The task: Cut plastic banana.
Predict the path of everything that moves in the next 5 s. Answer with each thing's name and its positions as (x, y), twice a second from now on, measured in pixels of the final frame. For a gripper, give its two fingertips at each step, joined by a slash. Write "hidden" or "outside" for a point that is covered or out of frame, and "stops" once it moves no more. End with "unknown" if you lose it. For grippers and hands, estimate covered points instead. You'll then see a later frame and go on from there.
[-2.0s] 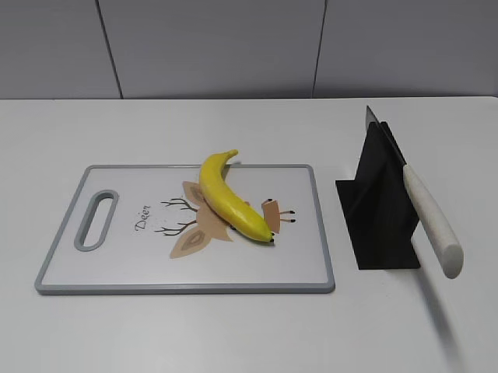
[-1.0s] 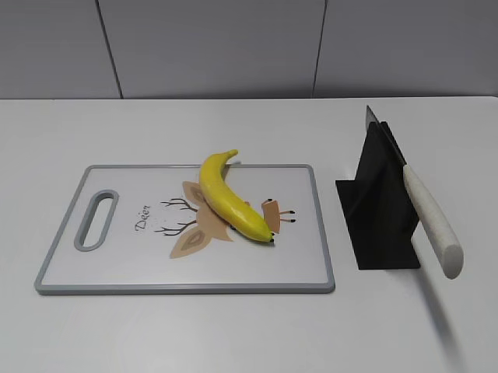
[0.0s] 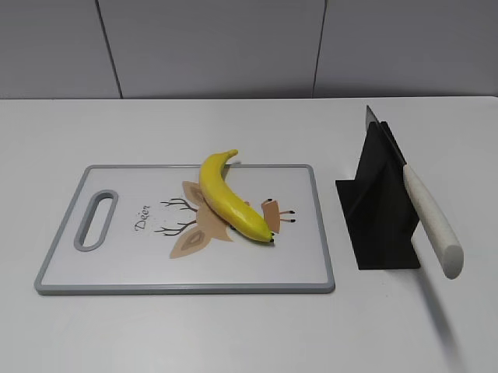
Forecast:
white-handled knife: (409, 180) (409, 180) (409, 180) (409, 180) (409, 180) (410, 180) (410, 176) (405, 146) (399, 115) (372, 107) (330, 115)
robot's right gripper: outside outside outside (459, 196)/outside (415, 222)/(465, 213) (399, 237)/(444, 228) (413, 233)/(431, 230) (421, 174)/(439, 171) (442, 140)/(460, 135) (422, 139)/(431, 128) (377, 142)/(379, 129)

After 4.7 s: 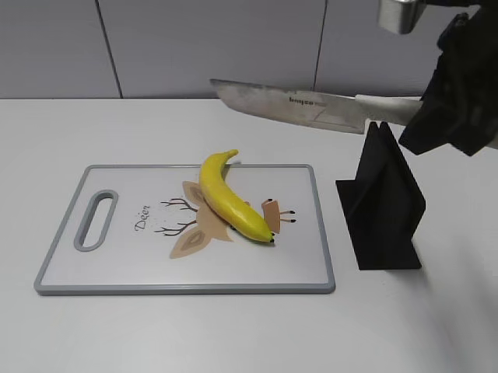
white-handled knife: (356, 112) (316, 117) (276, 123) (261, 122) (246, 121) (235, 129) (239, 155) (246, 168) (243, 137) (252, 118) (263, 102)
robot's left gripper: outside outside (57, 43)/(55, 96) (141, 93)/(132, 137) (151, 117)/(143, 150) (148, 128)/(148, 129) (167, 155)/(167, 155) (181, 199)/(181, 199) (173, 157)/(173, 157) (170, 130)/(168, 141) (169, 79)/(165, 119)
robot's right gripper: (410, 144)/(416, 131) (359, 135)/(361, 123) (331, 130)/(329, 119) (300, 139)/(299, 129) (290, 136)/(289, 126) (287, 131)/(286, 121) (295, 163)/(293, 154) (296, 208)/(295, 200) (296, 165)/(294, 156) (308, 133)/(306, 124) (316, 117)/(315, 107)

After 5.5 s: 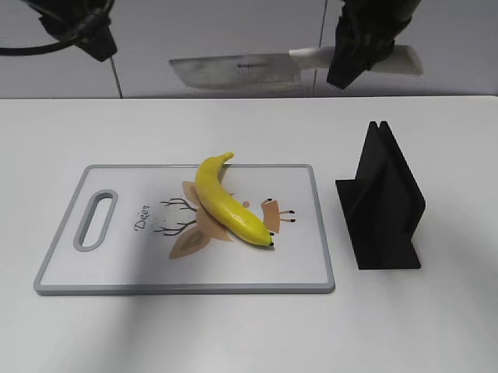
white-handled knife: (296, 68) (345, 66) (394, 59) (412, 81) (425, 112) (430, 119) (426, 132) (416, 155) (409, 165) (407, 171) (406, 171)
robot's left gripper: (89, 23)/(111, 61) outside/(34, 31) outside outside outside stops
robot's right gripper: (333, 84)/(336, 75) (362, 88)/(372, 81) (399, 82)/(414, 78) (415, 103)/(432, 102) (427, 150)/(444, 150) (429, 146)/(447, 146) (426, 167)/(444, 167) (411, 183)/(427, 184) (405, 194)/(421, 194) (391, 202)/(446, 201) (426, 186)/(486, 178)

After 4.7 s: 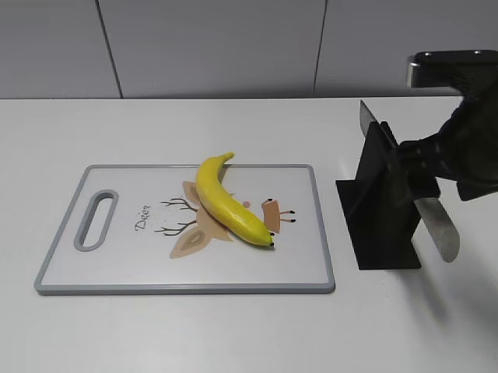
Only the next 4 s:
robot's right gripper: (401, 200)/(460, 197) (440, 179)/(495, 161) outside outside outside stops

